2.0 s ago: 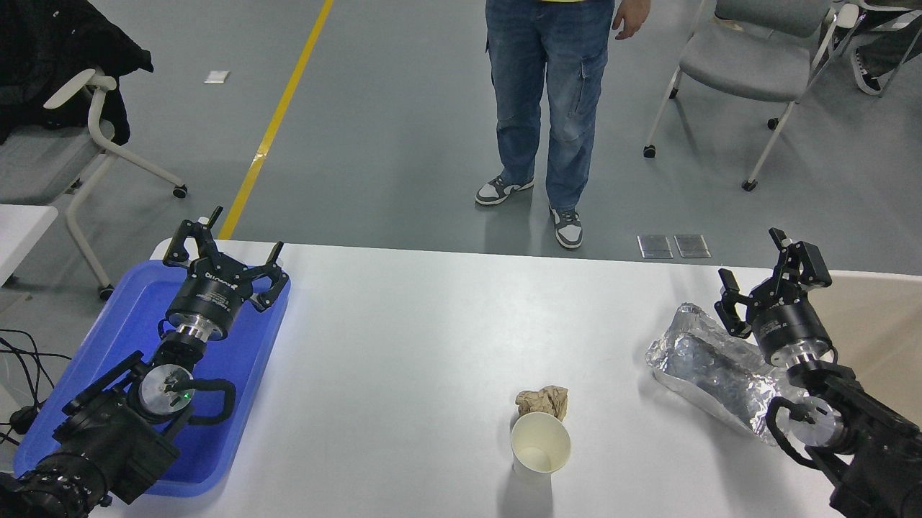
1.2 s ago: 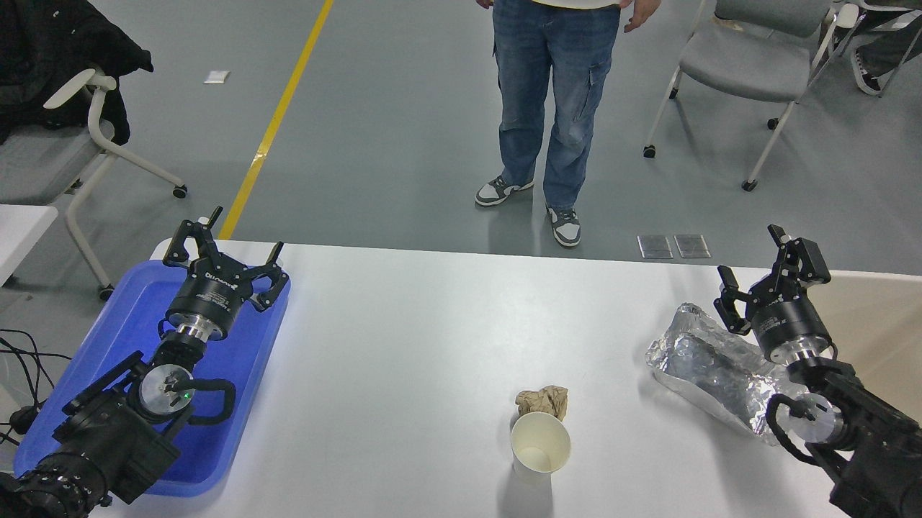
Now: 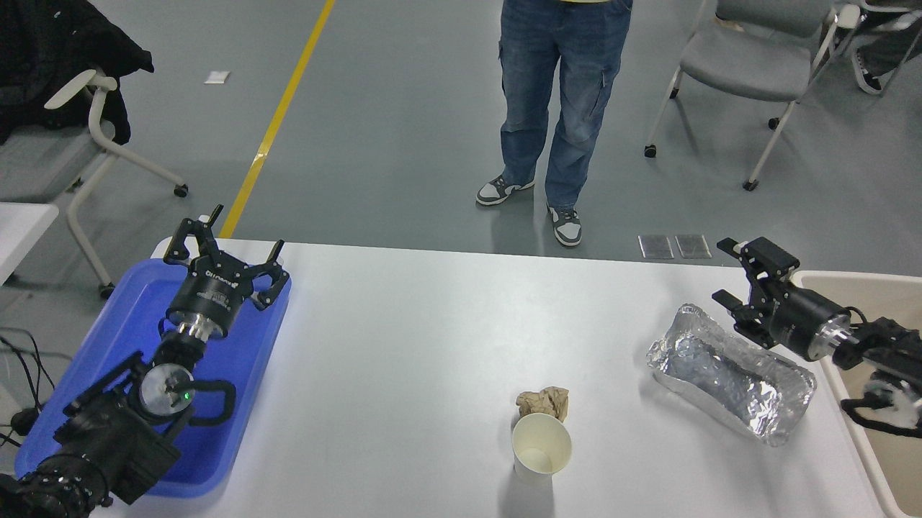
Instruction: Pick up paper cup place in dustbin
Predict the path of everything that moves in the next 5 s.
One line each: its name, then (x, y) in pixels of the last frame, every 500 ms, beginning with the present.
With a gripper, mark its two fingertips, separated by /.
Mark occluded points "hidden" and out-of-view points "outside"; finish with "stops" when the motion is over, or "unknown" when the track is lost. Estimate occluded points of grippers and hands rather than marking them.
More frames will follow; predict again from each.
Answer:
robot's right gripper: (722, 244)/(717, 290) (705, 276)/(731, 315) (694, 311)/(744, 336) (722, 301)/(792, 307) (716, 266)/(789, 264) (666, 261)/(735, 257) (589, 297)/(650, 281) (563, 353)/(620, 336) (553, 374)/(606, 356) (531, 427)/(582, 408) (526, 435)/(573, 419)

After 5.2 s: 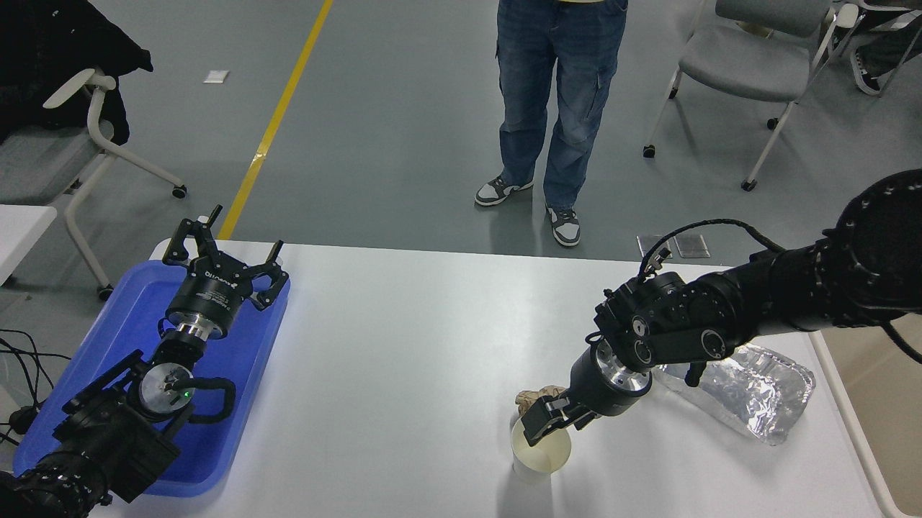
white paper cup: (540, 446) (543, 453) (572, 442) (615, 365) (653, 299) (704, 259) (808, 279) (913, 321) hidden hidden hidden
robot's right gripper: (539, 438)/(567, 428) (567, 456)/(567, 456) (598, 446)/(598, 446) (650, 363)/(650, 363) (687, 274)/(687, 274) (734, 253)/(734, 253) (858, 281)/(858, 281) outside outside outside outside

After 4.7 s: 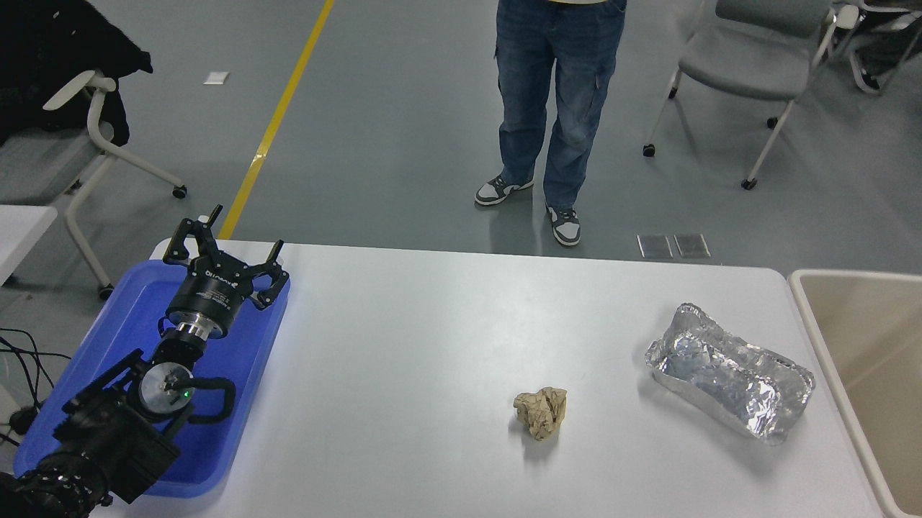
robot's right gripper: outside outside outside outside outside outside (906, 351)/outside (854, 354)/outside (795, 327)/(873, 350) (732, 283)/(807, 294) (706, 266)/(781, 268)

